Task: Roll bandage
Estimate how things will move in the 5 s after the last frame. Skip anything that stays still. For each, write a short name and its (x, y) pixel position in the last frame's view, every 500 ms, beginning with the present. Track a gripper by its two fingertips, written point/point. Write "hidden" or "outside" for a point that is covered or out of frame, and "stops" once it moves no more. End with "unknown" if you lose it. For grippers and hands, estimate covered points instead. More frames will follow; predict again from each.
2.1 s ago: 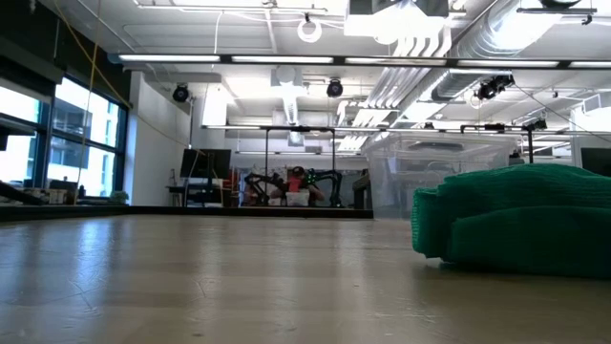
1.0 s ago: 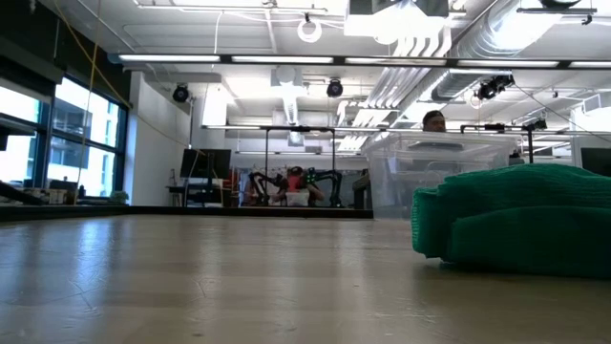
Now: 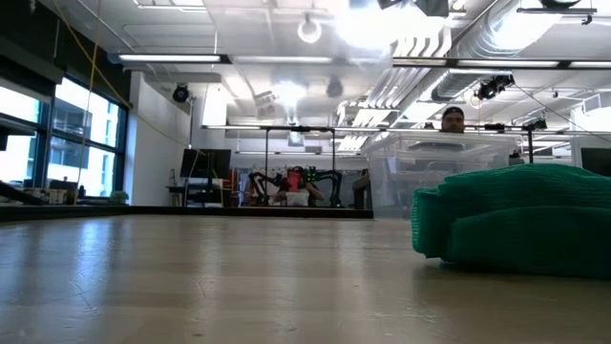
clear plastic bag: (302, 50) (307, 48) (315, 23) hidden hidden hidden hidden hidden hidden hidden (244, 7)
right gripper: (298, 172)/(300, 175) (295, 170)/(297, 173) (291, 169)/(293, 172) (291, 169)/(293, 172) (296, 169)/(298, 172) (301, 176)/(303, 179) (300, 182)/(302, 185) (300, 185)/(302, 188) (301, 183)/(302, 186) (301, 181)/(303, 184) (302, 178)/(304, 181)

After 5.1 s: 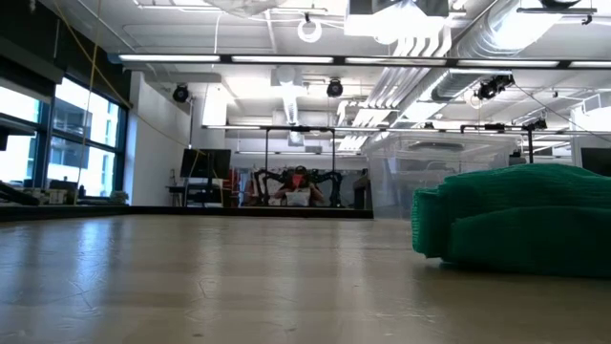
clear plastic bag: (244, 7) (229, 5) (216, 7) (205, 8) hidden hidden (216, 2) (210, 1) hidden hidden hidden

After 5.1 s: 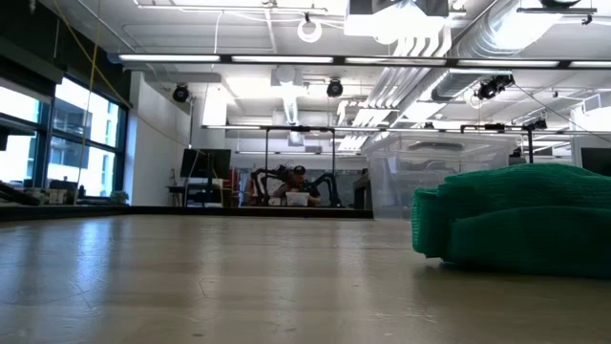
left gripper: (291, 179)/(289, 182) (288, 180)/(285, 182) (286, 185)/(283, 187) (287, 187)/(284, 189) (287, 189)/(285, 191) (287, 190)/(285, 191) (286, 190)/(284, 192) (286, 185)/(285, 188) (288, 179)/(286, 182) (290, 176)/(288, 179) (292, 174)/(290, 177)

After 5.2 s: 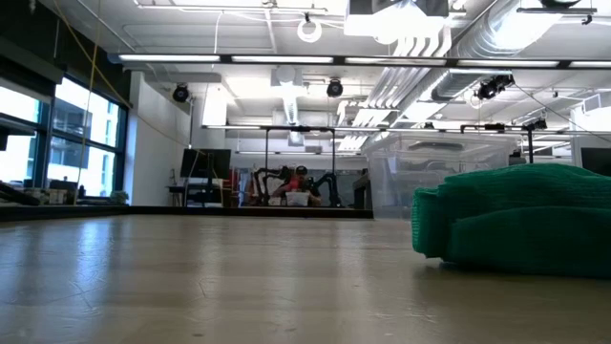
clear plastic bag: hidden hidden hidden hidden hidden (262, 42) (303, 45) (249, 13) hidden hidden hidden

